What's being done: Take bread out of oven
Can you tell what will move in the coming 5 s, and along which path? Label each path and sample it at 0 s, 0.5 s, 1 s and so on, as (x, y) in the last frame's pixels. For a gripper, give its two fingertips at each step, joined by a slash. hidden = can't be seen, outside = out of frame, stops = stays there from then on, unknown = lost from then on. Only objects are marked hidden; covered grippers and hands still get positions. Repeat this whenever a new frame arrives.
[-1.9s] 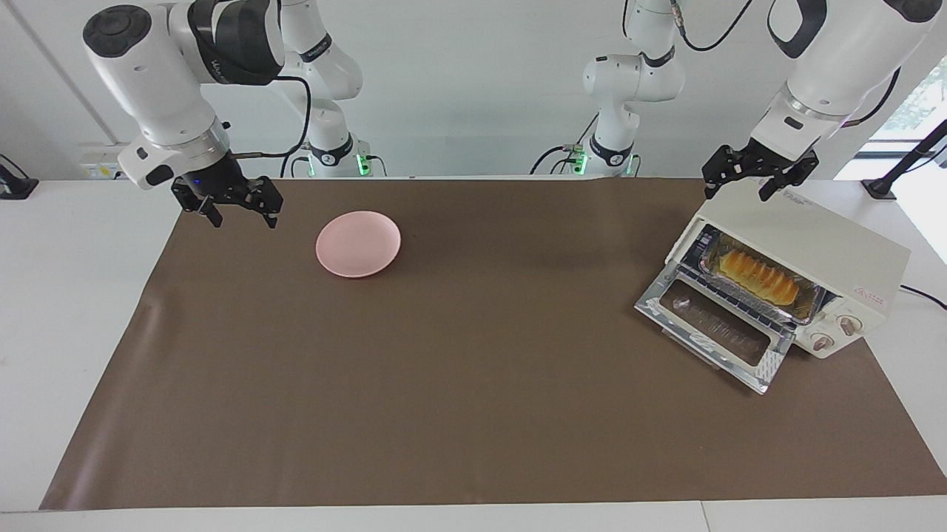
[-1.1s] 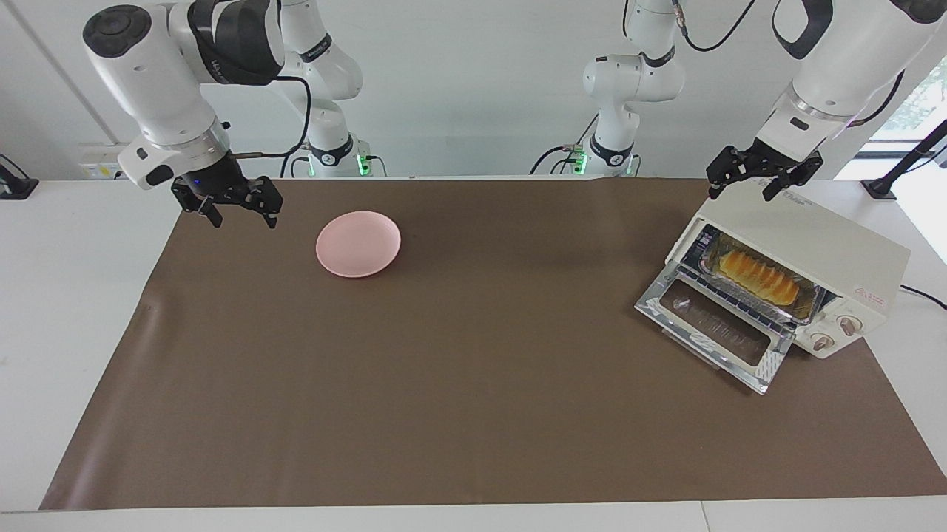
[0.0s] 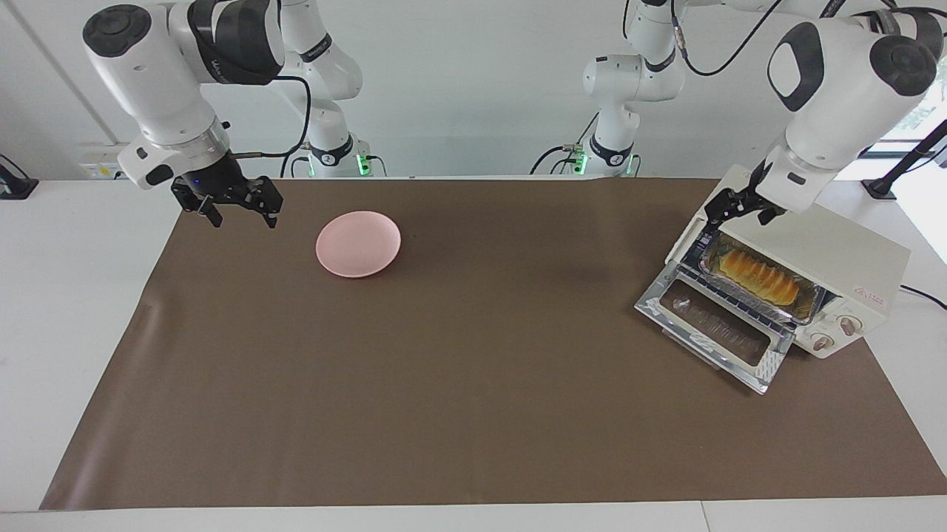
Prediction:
foil tray: (761, 276) (761, 276) (761, 276) (761, 276) (761, 276) (758, 279) (739, 293) (647, 296) (565, 284) (511, 281) (494, 285)
golden ridged bread: (758, 276) (758, 276) (758, 276) (758, 276) (758, 276) (755, 279) (737, 294) (647, 300) (566, 291) (510, 287) (491, 291)
robot's left gripper: (714, 228)/(762, 222) (719, 287)/(760, 267) (732, 310)/(768, 286) (733, 320)/(763, 292) (727, 321)/(752, 295) (734, 310)/(741, 303) (725, 315)/(725, 315) (613, 316)/(614, 315) (536, 304)/(537, 304) (468, 289)/(469, 289) (457, 297)/(458, 297)

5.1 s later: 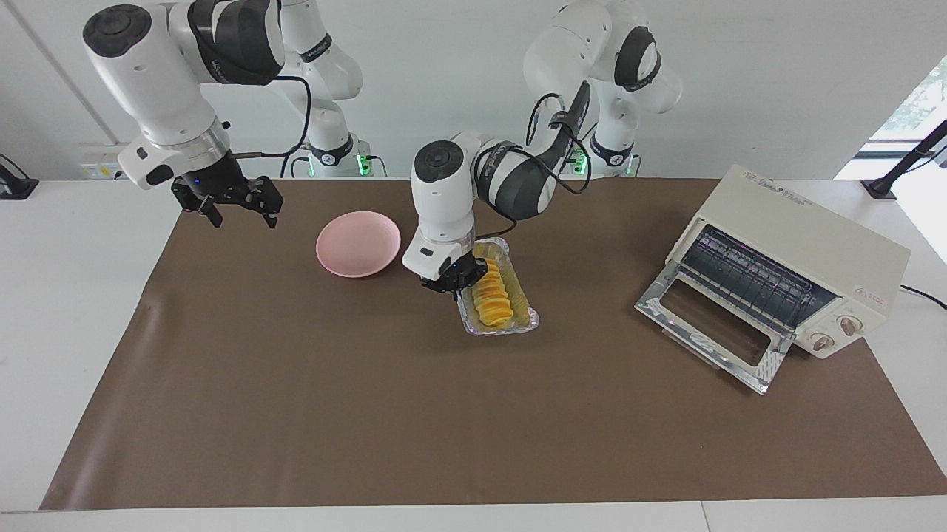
foil tray: (493, 287) (479, 285) (456, 276) (445, 274) (441, 275) (441, 275) (441, 275) (441, 275) (441, 275) (438, 277) (403, 298)
golden ridged bread: (490, 293) (479, 290) (460, 282) (449, 278) (446, 280) (445, 281) (445, 281) (445, 281) (445, 281) (442, 282) (408, 303)
robot's left gripper: (456, 297)/(457, 297) (445, 292)/(446, 292) (427, 282)/(427, 282) (415, 281)/(416, 281) (406, 291)/(429, 287) (439, 306)/(483, 296) (612, 271)/(664, 267) (723, 222)/(773, 219) (707, 195)/(756, 197) (698, 191)/(749, 194) (696, 192)/(747, 196)
robot's right gripper: (221, 223)/(271, 224) (221, 223)/(271, 224) (222, 223)/(273, 224) (229, 227)/(279, 227) (229, 227)/(279, 228) (244, 234)/(295, 232) (334, 270)/(380, 260) (388, 282)/(428, 275) (388, 284)/(423, 279) (404, 283)/(409, 283) (377, 301)/(378, 301)

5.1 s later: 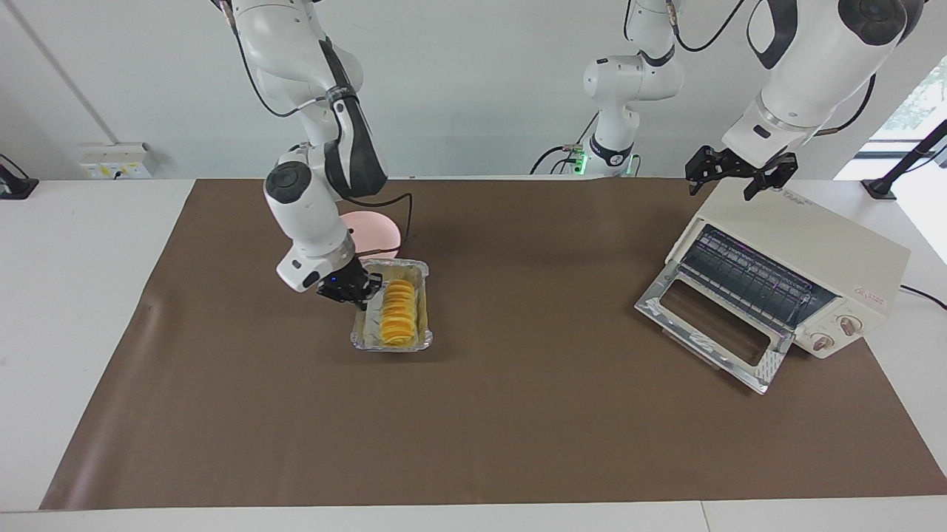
foil tray: (392, 304) (332, 328) stops
golden ridged bread: (398, 310) (342, 335) (343, 335) (343, 335) (342, 336) (341, 337) (336, 324) (338, 262) (345, 230) (349, 234) (357, 239)
robot's right gripper: (363, 307)/(363, 307) (309, 329)/(309, 329) (297, 327)/(325, 324) (313, 323)/(354, 320) (321, 323)/(350, 322) (336, 324)/(339, 324) (331, 315)/(333, 314) (331, 248)/(334, 248) (341, 211)/(343, 210) (346, 221)/(348, 221) (354, 225)/(357, 225)

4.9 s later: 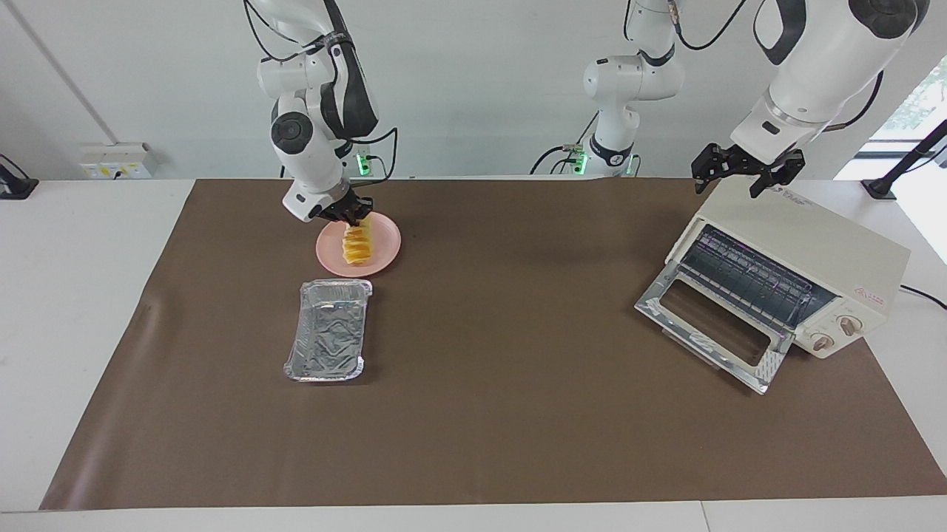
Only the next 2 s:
robot's right gripper: (354, 224)/(356, 224) (343, 227)/(366, 224) (303, 220)/(345, 217) (243, 217)/(294, 216) (225, 221)/(276, 223)

